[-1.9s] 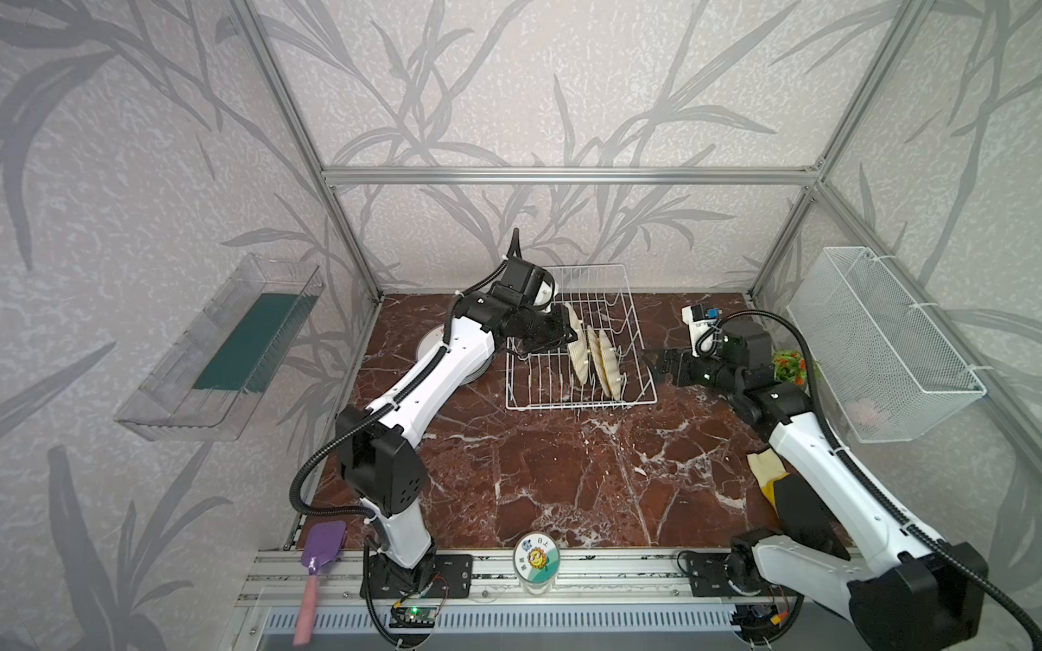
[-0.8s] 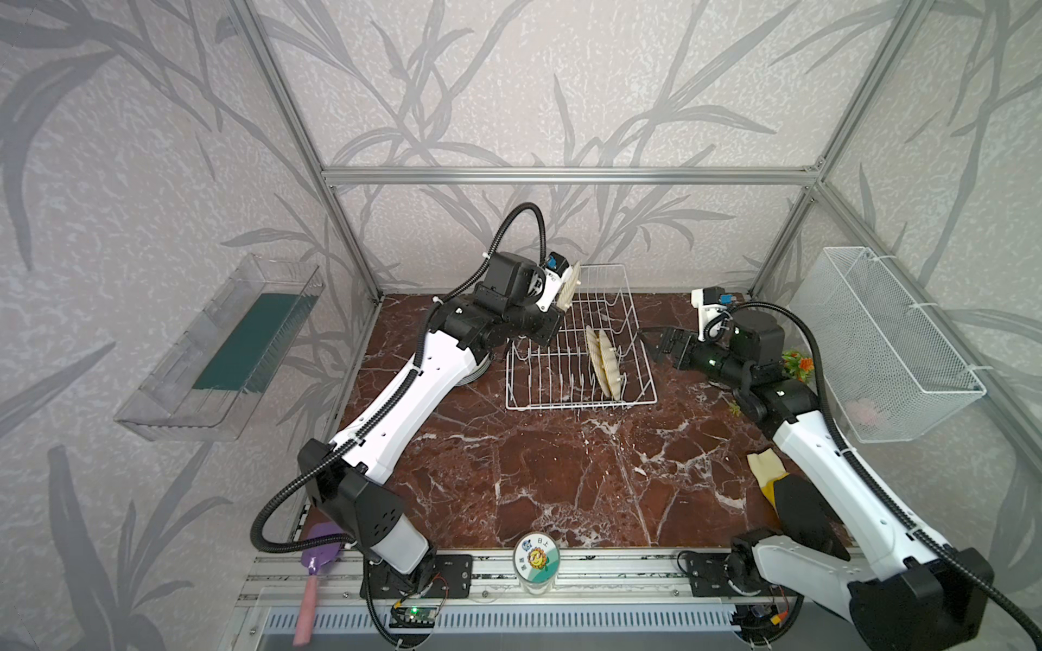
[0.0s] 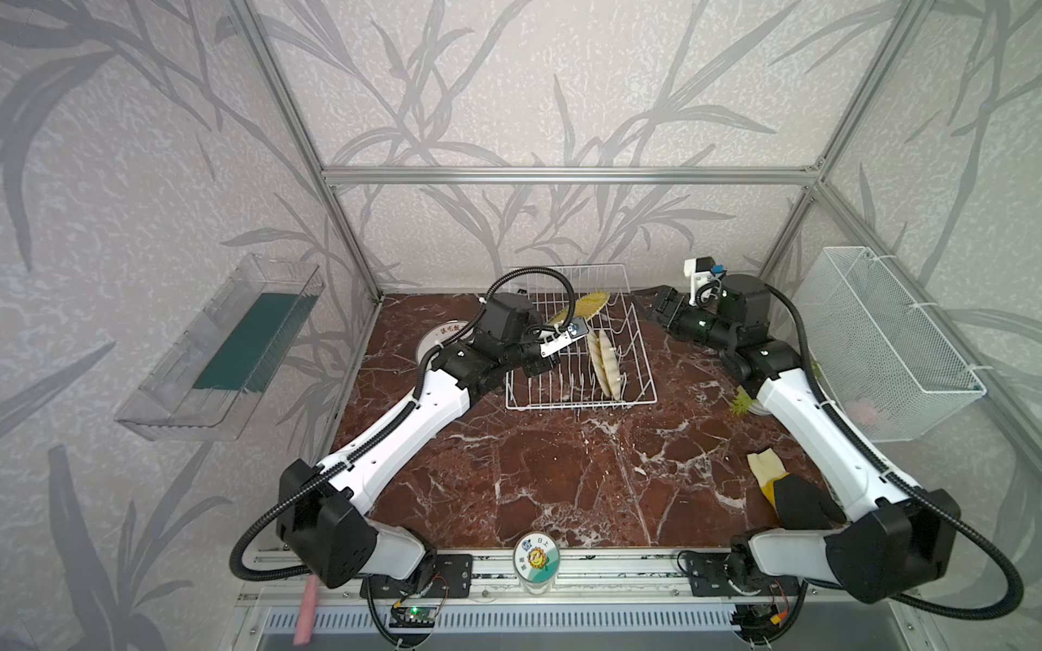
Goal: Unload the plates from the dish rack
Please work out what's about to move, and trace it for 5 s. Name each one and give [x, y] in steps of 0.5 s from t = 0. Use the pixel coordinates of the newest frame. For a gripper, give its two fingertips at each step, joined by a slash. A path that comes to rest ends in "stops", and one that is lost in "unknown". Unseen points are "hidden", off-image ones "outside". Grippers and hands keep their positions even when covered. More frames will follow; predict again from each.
yellow woven plate: [576, 311] [580, 324] [580, 330] [580, 337] [581, 337] [582, 334] [602, 320] [608, 329] [603, 332] [598, 331] [593, 331]
left gripper: [555, 321]/[558, 325] [554, 335]/[557, 340] [554, 342]/[557, 347] [554, 348]/[557, 353] [555, 348]/[557, 355] [553, 347]/[558, 363] [545, 342]/[553, 371] [548, 321]/[547, 336] [565, 322]/[565, 328] [568, 327]/[568, 332] [568, 331]/[568, 335]
right gripper: [630, 295]/[637, 311] [617, 299]/[624, 317] [607, 312]/[617, 325] [605, 322]/[611, 329] [604, 325]/[607, 330] [607, 323]/[610, 328] [629, 310]/[631, 314] [632, 316]/[634, 321] [627, 315]/[629, 320] [622, 314]/[624, 319] [617, 313]/[619, 317]

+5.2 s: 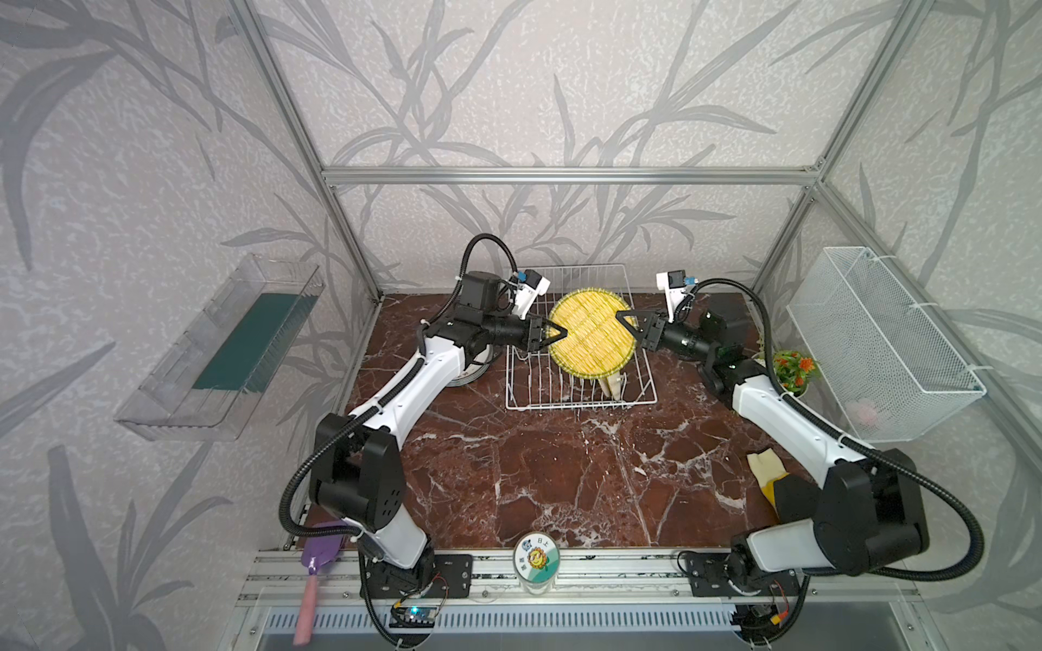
yellow woven plate: [591, 332] [591, 334] [589, 337] [528, 346] [467, 355] [446, 402] [451, 422] [456, 430] [459, 428] stops
left gripper: [567, 332]/[567, 335] [567, 334]/[567, 337] [567, 335]/[567, 339] [511, 355]/[512, 359] [456, 374]/[458, 379] [440, 418]/[441, 423] [443, 436]/[443, 441] [446, 438]/[446, 443] [448, 439]/[448, 444] [443, 444]/[448, 454] [436, 414]/[443, 429]
right gripper: [615, 314]/[617, 317] [614, 312]/[615, 317] [609, 317]/[617, 322] [615, 326]/[624, 336] [620, 335]/[630, 350] [620, 335]/[630, 350] [619, 335]/[627, 350] [611, 355]/[620, 368] [602, 361]/[612, 373] stops

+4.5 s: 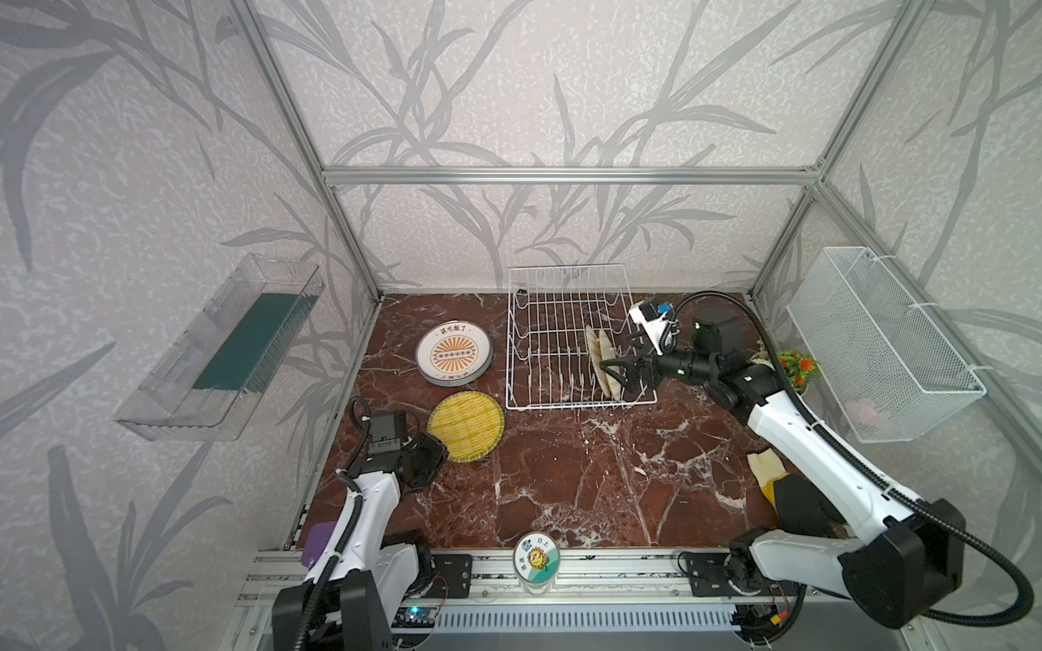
left gripper: [443, 444]/[448, 454] [436, 414]/[443, 429] [428, 384]/[438, 404] [496, 341]/[496, 350] [555, 332]/[554, 339] [594, 342]/[587, 346] stops
right gripper: [599, 363]/[609, 373] [602, 357]/[611, 369] [604, 352]/[612, 365] [613, 346]/[622, 361] [623, 352]/[631, 366] [640, 358]/[648, 373] [644, 359]/[652, 373] stops

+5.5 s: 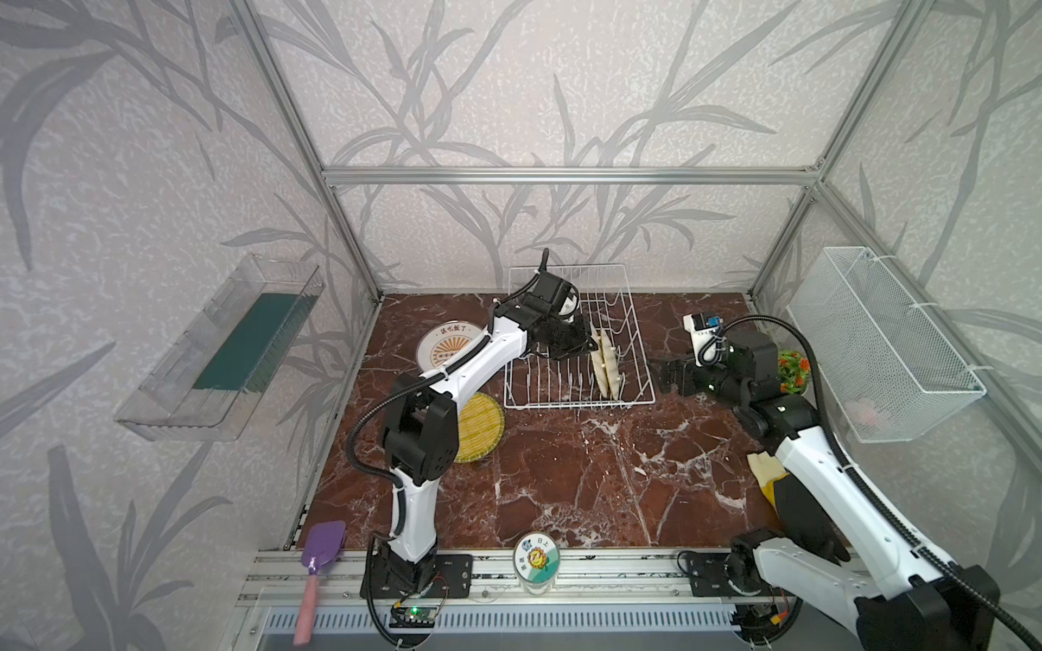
yellow woven plate: [596, 360] [596, 355] [596, 355] [594, 350] [589, 346] [585, 337] [578, 314] [571, 304] [570, 308] [574, 320] [579, 326]
left gripper: [597, 345]/[593, 348] [597, 342]/[593, 344] [596, 342]/[591, 343] [594, 337]/[589, 339] [589, 334]/[584, 336] [587, 326]/[582, 328] [580, 309]/[575, 312] [566, 310]/[569, 315] [557, 319]/[560, 323] [552, 330]/[555, 335] [554, 337]/[557, 342]
right gripper: [648, 361]/[654, 374] [649, 361]/[656, 376] [653, 361]/[658, 376] [653, 361]/[658, 376] [652, 361]/[657, 376] [648, 360]/[654, 374] [646, 353]/[653, 368] [643, 326]/[649, 342] [637, 313]/[641, 328] [626, 306]/[631, 323] [606, 311]/[614, 324]

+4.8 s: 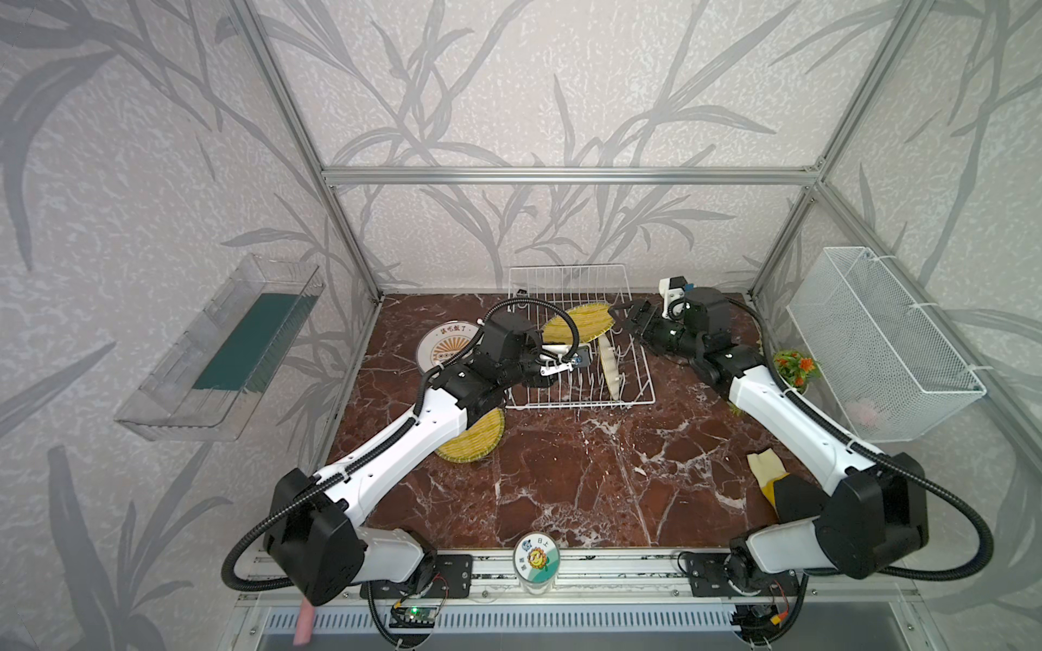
yellow woven plate: [578, 324] [580, 329] [581, 334] [580, 332] [600, 327] [606, 327] [603, 329] [597, 331] stops
left gripper: [554, 335]/[557, 340] [555, 341]/[558, 346] [555, 346]/[558, 350] [559, 347]/[561, 360] [547, 343]/[555, 371] [557, 330]/[561, 349] [571, 325]/[570, 331] stops
right gripper: [609, 308]/[617, 322] [602, 316]/[610, 327] [600, 324]/[605, 330] [602, 324]/[605, 329] [621, 319]/[624, 324] [628, 317]/[629, 322] [625, 317]/[626, 322] [620, 318]/[621, 323] stops

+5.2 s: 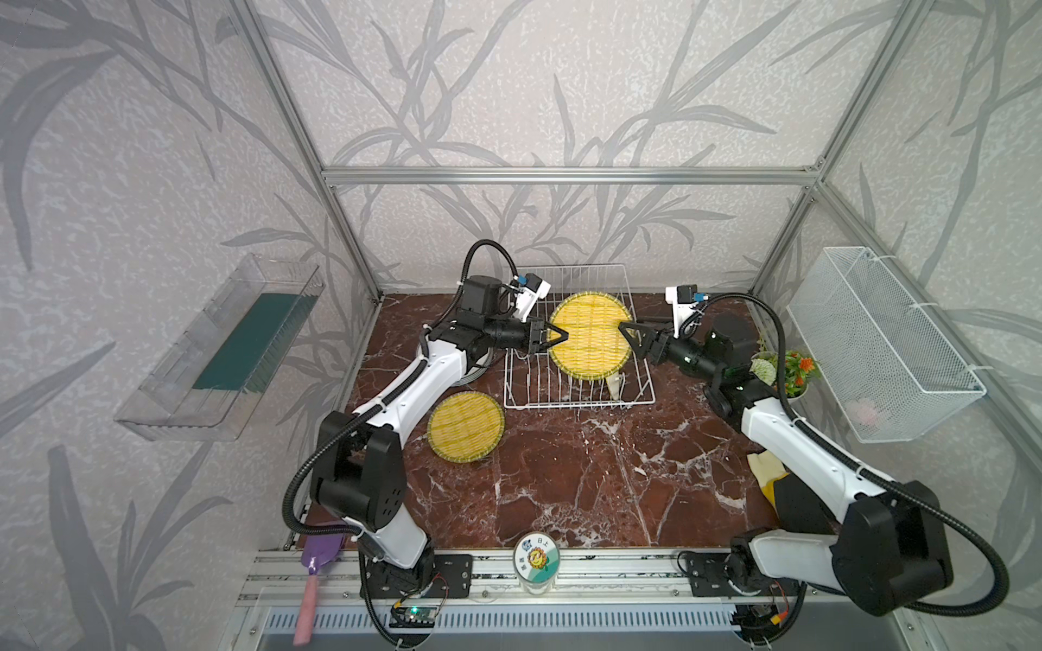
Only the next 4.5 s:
yellow woven plate: [589, 335] [547, 327] [481, 336] [452, 385] [459, 417] [463, 421] stops
left gripper: [568, 334]/[568, 337] [527, 331]/[527, 335] [466, 348]/[467, 353] [441, 401]/[443, 406] [450, 430]/[451, 435] [453, 434]/[453, 439] [454, 434]/[454, 439] [457, 436]/[455, 444] [461, 430]/[455, 443] [464, 422]/[453, 439]
right gripper: [617, 324]/[624, 329] [619, 341]/[627, 355] [613, 362]/[621, 373] [613, 366]/[621, 377] [607, 373]/[616, 385] [598, 382]/[609, 393] [593, 386]/[604, 396] [588, 388]/[599, 398] stops

